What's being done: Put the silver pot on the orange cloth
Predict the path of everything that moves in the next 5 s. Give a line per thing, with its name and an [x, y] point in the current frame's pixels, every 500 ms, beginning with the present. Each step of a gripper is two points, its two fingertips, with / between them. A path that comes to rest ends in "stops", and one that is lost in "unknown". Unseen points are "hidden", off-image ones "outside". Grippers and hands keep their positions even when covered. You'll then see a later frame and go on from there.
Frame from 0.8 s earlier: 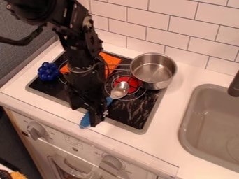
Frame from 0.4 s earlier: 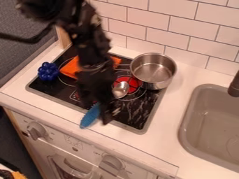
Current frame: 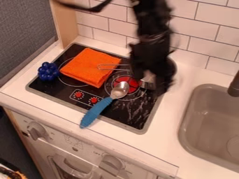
silver pot: [153, 71] [153, 71] [153, 71] [151, 70] [148, 67] [131, 54] [103, 50] [90, 52] [91, 56] [92, 61] [92, 62]
black gripper: [137, 79]/[159, 94] [164, 70]/[183, 85] [163, 77]/[176, 88] [163, 79]/[171, 88] [162, 72]/[168, 80] [146, 61]/[151, 68] [116, 60]/[120, 67] [101, 60]/[106, 66] [100, 61]/[110, 69] [100, 61]/[115, 72] [102, 66]/[123, 78]

